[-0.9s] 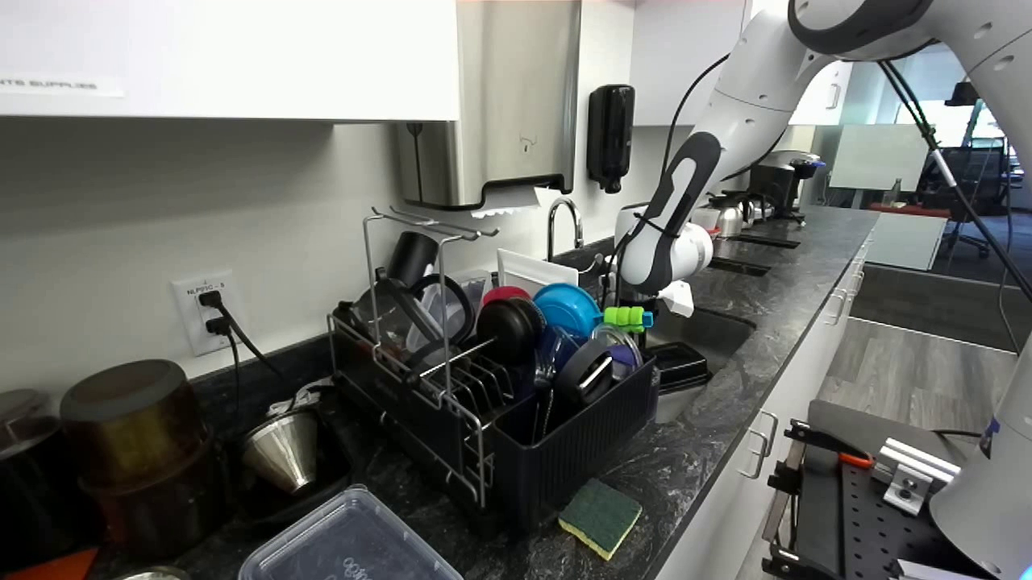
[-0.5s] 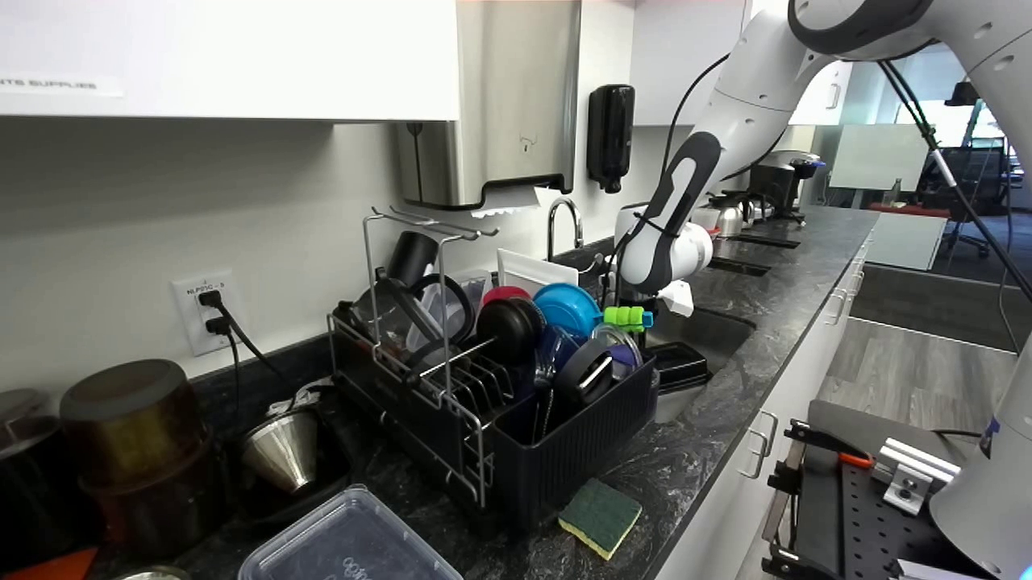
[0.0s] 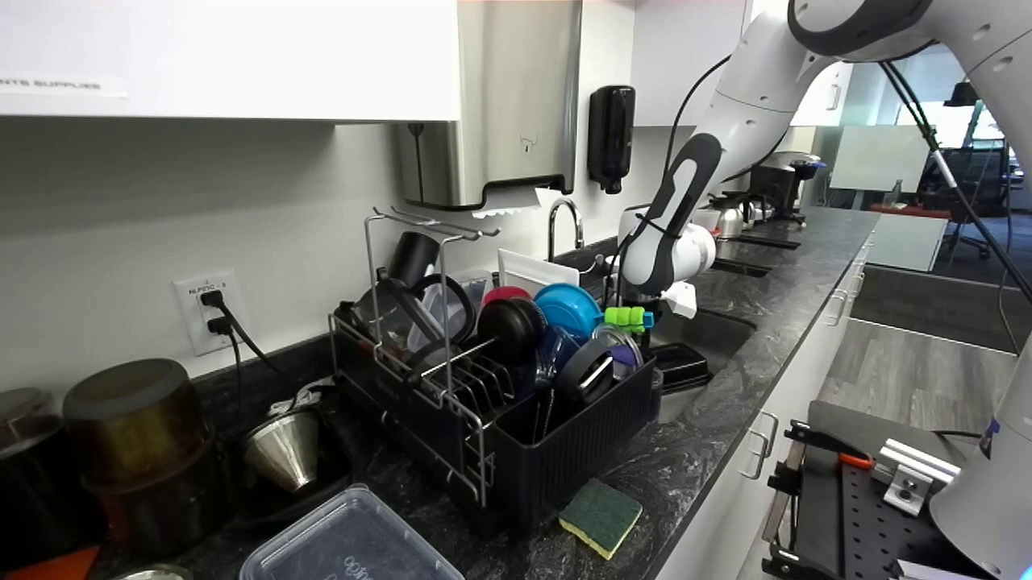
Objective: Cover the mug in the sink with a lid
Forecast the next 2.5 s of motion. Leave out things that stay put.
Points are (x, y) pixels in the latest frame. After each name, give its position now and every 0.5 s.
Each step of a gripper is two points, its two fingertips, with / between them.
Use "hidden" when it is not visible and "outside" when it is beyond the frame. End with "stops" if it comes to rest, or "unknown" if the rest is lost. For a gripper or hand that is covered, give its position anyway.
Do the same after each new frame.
gripper: (641, 365)/(640, 376) (649, 360)/(647, 374) (647, 347)/(644, 367) (655, 343)/(648, 360) stops

